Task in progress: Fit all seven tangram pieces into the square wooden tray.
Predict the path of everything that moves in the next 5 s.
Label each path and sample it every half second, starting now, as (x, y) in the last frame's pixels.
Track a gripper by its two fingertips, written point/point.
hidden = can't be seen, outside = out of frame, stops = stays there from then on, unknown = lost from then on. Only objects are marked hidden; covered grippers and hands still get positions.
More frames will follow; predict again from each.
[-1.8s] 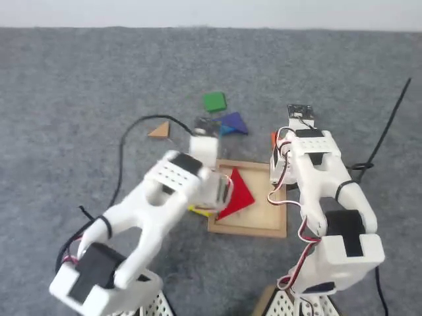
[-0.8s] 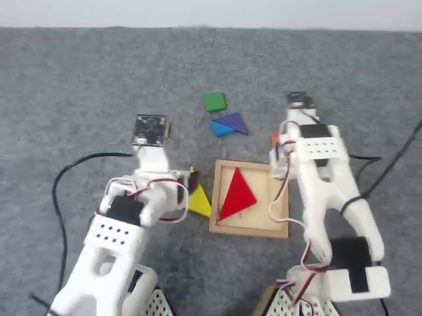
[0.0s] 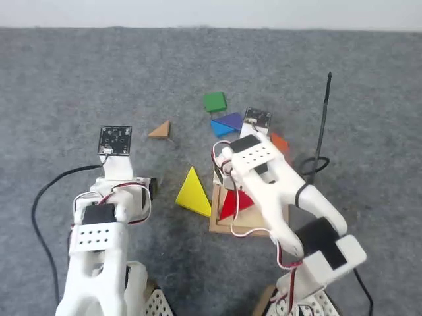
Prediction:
red large triangle: (237, 196) (238, 197) (238, 198) (244, 207) (252, 219) (251, 221) (250, 226) (250, 226) (250, 226) (249, 225) (248, 223)
square wooden tray: (251, 199) (251, 199) (251, 199) (251, 201) (254, 203) (253, 205) (250, 208) stops
right gripper: (236, 181)/(245, 183) (232, 181)/(241, 183) (234, 183)/(242, 185) (244, 193)/(252, 192) (251, 203)/(258, 200) (253, 201)/(261, 199) (253, 201)/(262, 199) (254, 205)/(264, 204) (255, 209)/(265, 208) (251, 210)/(262, 211) (242, 209)/(254, 213)

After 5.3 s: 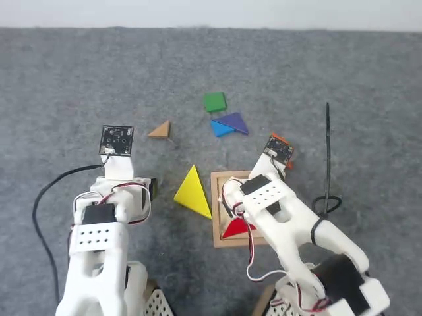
red large triangle: (247, 221) (239, 214) (232, 207) (226, 202) (226, 202) (226, 202) (229, 198) stops
square wooden tray: (249, 207) (246, 203) (242, 200) (239, 197) stops
right gripper: (240, 208)/(253, 214) (239, 203)/(252, 209) (238, 198)/(252, 205) (237, 194)/(251, 201) (233, 197)/(247, 202) (229, 200)/(243, 204) (245, 191)/(261, 194) (238, 187)/(253, 191) (220, 188)/(234, 193) (218, 186)/(232, 191) (216, 186)/(231, 190)

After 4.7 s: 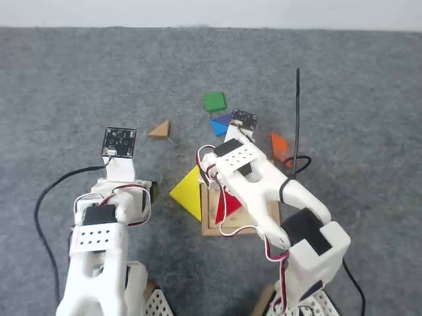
red large triangle: (230, 197) (230, 197) (230, 197) (230, 197) (229, 197) (236, 201) (248, 206) (257, 210) (255, 212) (257, 213) (245, 213)
right gripper: (218, 186)/(233, 190) (215, 186)/(230, 190) (214, 191)/(228, 194) (215, 192)/(228, 194) (215, 193)/(228, 195) (216, 196)/(228, 197) (218, 199)/(229, 200) (222, 199)/(231, 200) (232, 199)/(239, 198) (239, 207)/(245, 205) (233, 209)/(240, 204)

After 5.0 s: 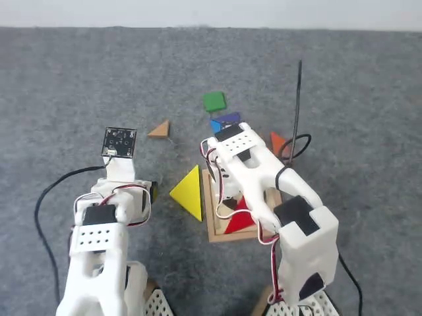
red large triangle: (245, 213) (234, 210) (234, 213) (235, 219) (239, 229) (242, 234) (244, 236) (249, 235) (247, 267) (247, 269) (247, 271)
square wooden tray: (243, 201) (243, 201) (242, 204) (242, 208) (240, 214) stops
right gripper: (233, 209)/(240, 204) (226, 196)/(236, 191) (225, 195)/(236, 190) (230, 199)/(241, 195) (245, 212)/(253, 209) (255, 224)/(260, 219) (256, 228)/(258, 223) (267, 228)/(268, 222) (280, 227)/(284, 219) (272, 236)/(273, 228) (263, 245)/(262, 237)

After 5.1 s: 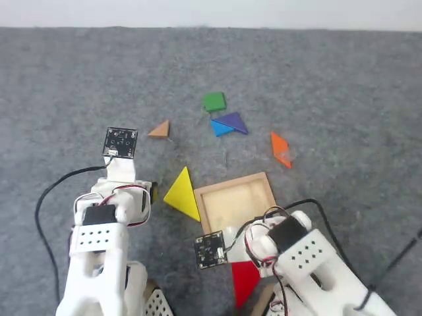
red large triangle: (247, 272) (247, 272) (248, 276) (248, 276) (248, 276) (246, 271) (238, 253) (237, 251) (237, 251) (231, 254) (216, 255)
square wooden tray: (240, 217) (240, 217) (245, 201) (246, 199) (246, 197) (247, 194) (249, 188) stops
right gripper: (262, 247)/(260, 238) (245, 248)/(243, 239) (241, 226)/(241, 217) (245, 241)/(243, 233) (248, 255)/(245, 248) (248, 261)/(244, 253) (242, 237)/(240, 229) (244, 242)/(243, 234) (244, 258)/(241, 249) (238, 254)/(235, 244) (230, 247)/(229, 237)

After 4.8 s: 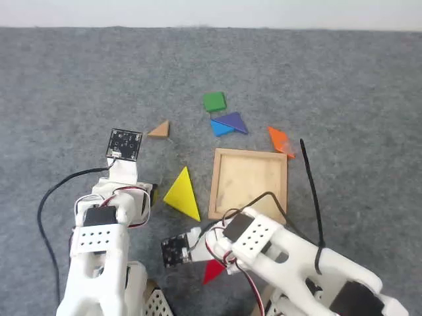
red large triangle: (222, 257) (207, 252) (196, 244) (195, 237) (195, 234) (195, 234) (195, 235) (194, 235) stops
left gripper: (123, 196)/(133, 197) (122, 196)/(132, 197) (121, 196)/(131, 197) (121, 196)/(131, 197) (112, 197)/(122, 198) (97, 200)/(107, 199) (90, 196)/(100, 195) (84, 189)/(94, 187) (80, 184)/(90, 183) (80, 183)/(89, 182) (77, 183)/(87, 181)
right gripper: (231, 249)/(229, 238) (229, 245)/(228, 235) (226, 239)/(228, 229) (227, 228)/(231, 218) (223, 229)/(225, 218) (208, 240)/(205, 226) (195, 236)/(191, 221) (191, 236)/(187, 220) (191, 236)/(186, 221) (198, 235)/(192, 221) (198, 233)/(191, 220)

